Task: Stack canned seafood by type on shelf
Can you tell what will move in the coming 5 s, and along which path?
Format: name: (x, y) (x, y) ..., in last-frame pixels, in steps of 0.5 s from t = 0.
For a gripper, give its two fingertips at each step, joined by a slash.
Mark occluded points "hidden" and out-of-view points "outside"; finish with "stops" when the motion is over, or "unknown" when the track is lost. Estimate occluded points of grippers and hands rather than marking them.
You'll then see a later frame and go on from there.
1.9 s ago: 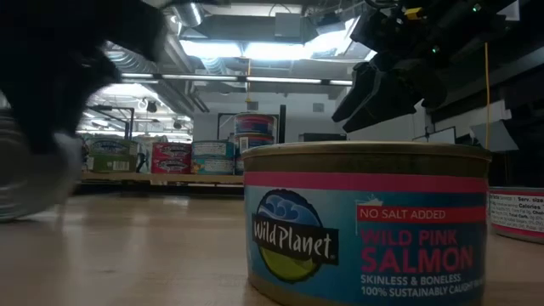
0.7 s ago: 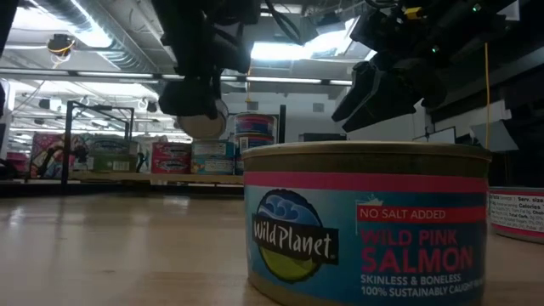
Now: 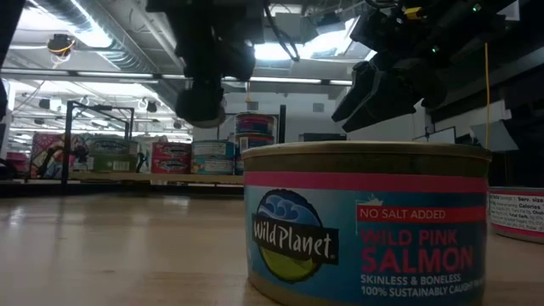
light blue tuna can: (204, 108) (203, 122) (208, 128) (212, 131) stops
robot's left gripper: (218, 98)/(215, 111) (215, 111)/(214, 122) (222, 116)/(222, 127) (222, 118)/(222, 129) (222, 119)/(222, 129) (222, 117)/(222, 132) (227, 120)/(223, 135) (233, 122)/(230, 137) (240, 116)/(239, 132) (247, 112)/(256, 121) (243, 110)/(271, 74)
robot's right gripper: (345, 129)/(334, 120) (345, 129)/(334, 120) (345, 129)/(334, 120) (345, 129)/(334, 120) (345, 129)/(334, 120) (345, 129)/(334, 120) (345, 129)/(334, 120) (345, 129)/(334, 120) (345, 129)/(334, 120) (346, 130)/(335, 121) (360, 124)/(337, 122)

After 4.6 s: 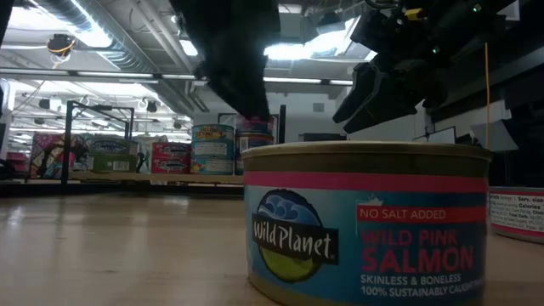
blue and pink salmon can: (366, 228) (366, 228) (366, 228) (366, 228) (370, 227) (392, 226) (412, 226) (400, 218) (404, 196) (402, 181) (370, 178)
robot's left gripper: (250, 117)/(263, 119) (241, 99)/(276, 53) (205, 144)/(269, 73) (232, 187)/(295, 127) (230, 188)/(271, 150) (246, 211)/(282, 182) (261, 205)/(297, 173) (284, 187)/(289, 182) (287, 185)/(287, 185) (314, 182)/(314, 182) (313, 193)/(313, 193)
robot's right gripper: (346, 130)/(335, 121) (366, 120)/(339, 122) (393, 85)/(343, 83) (387, 84)/(341, 74) (387, 85)/(341, 74) (387, 85)/(341, 75) (387, 85)/(341, 74) (387, 85)/(341, 75) (387, 85)/(341, 74) (388, 87)/(341, 73) (412, 132)/(360, 108)

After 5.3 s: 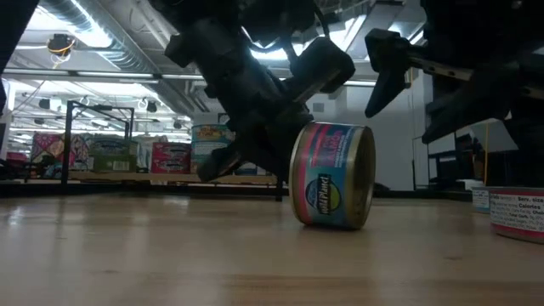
blue and pink salmon can: (332, 176) (329, 175) (331, 175) (329, 175) (330, 175) (330, 175) (331, 175) (328, 174) (310, 173) (283, 160) (266, 111)
robot's left gripper: (314, 195)/(314, 195) (317, 191)/(317, 191) (294, 93)/(294, 93) outside (302, 8)/outside (301, 10)/outside (298, 16)/outside (294, 21)/outside (295, 18)/outside (281, 9)/outside (268, 10)/outside
robot's right gripper: (420, 140)/(367, 116) (420, 121)/(362, 100) (419, 120)/(361, 99) (410, 111)/(355, 90) (405, 112)/(341, 88) (383, 140)/(320, 119) (360, 173)/(305, 149) (354, 168)/(318, 154) (343, 166)/(311, 151) (310, 156)/(292, 138) (288, 115)/(281, 95)

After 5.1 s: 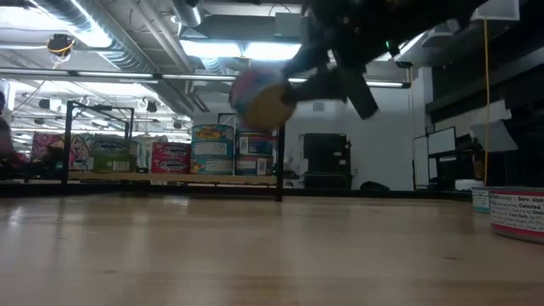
blue and pink salmon can: (263, 99) (260, 55) (262, 76) (262, 85) (257, 91) (250, 93) (250, 97) stops
robot's left gripper: (265, 3)/outside (251, 4)/outside (245, 32)/(258, 27) (246, 52)/(258, 50) (255, 52)/(268, 51) (253, 55)/(265, 55) (244, 78)/(256, 81) (245, 82)/(257, 85) stops
robot's right gripper: (286, 101)/(281, 81) (278, 60)/(280, 41) (276, 76)/(278, 61) (275, 83)/(275, 69) (272, 94)/(272, 80) (263, 97)/(264, 83) (264, 101)/(264, 87) (265, 102)/(265, 87) (265, 103)/(265, 87) (267, 106)/(267, 86) (268, 109)/(267, 89)

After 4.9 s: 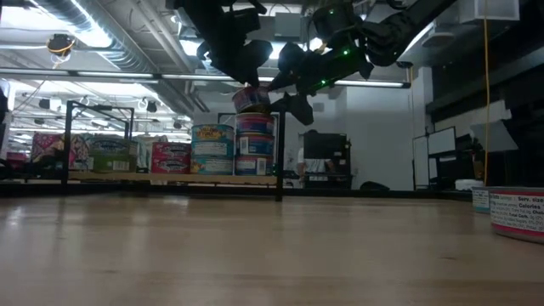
robot's left gripper: (245, 83)/(257, 87) (245, 83)/(257, 86) (245, 83)/(257, 86) (245, 83)/(257, 86) (251, 73)/(263, 76) (240, 39)/(250, 35) (171, 23)/outside (152, 28)/outside (42, 18)/outside outside outside
robot's right gripper: (268, 109)/(268, 90) (268, 109)/(267, 89) (270, 112)/(268, 92) (275, 110)/(270, 92) (281, 100)/(277, 82) (294, 82)/(290, 66) (302, 83)/(292, 66) (299, 74)/(289, 57) (322, 90)/(307, 75) stops

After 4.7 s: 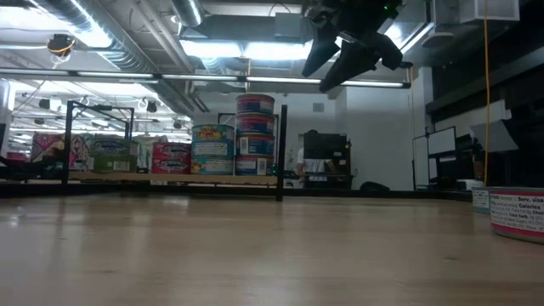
blue and pink salmon can: hidden hidden hidden hidden hidden (141, 130) (262, 67) (249, 62) (255, 80) stops
robot's left gripper: outside outside outside outside outside (169, 126)/(168, 113) (255, 50)/(259, 55) (244, 47)/(246, 59) (253, 72)/(252, 85) (256, 75)/(252, 90) (256, 73)/(251, 92)
robot's right gripper: (322, 90)/(306, 76) (322, 90)/(306, 76) (322, 90)/(306, 76) (323, 90)/(306, 77) (335, 92)/(319, 78) (346, 69)/(338, 62) (348, 67)/(343, 70) (336, 59)/(331, 63) (319, 72)/(316, 75) (313, 77)/(310, 79) (313, 77)/(310, 79)

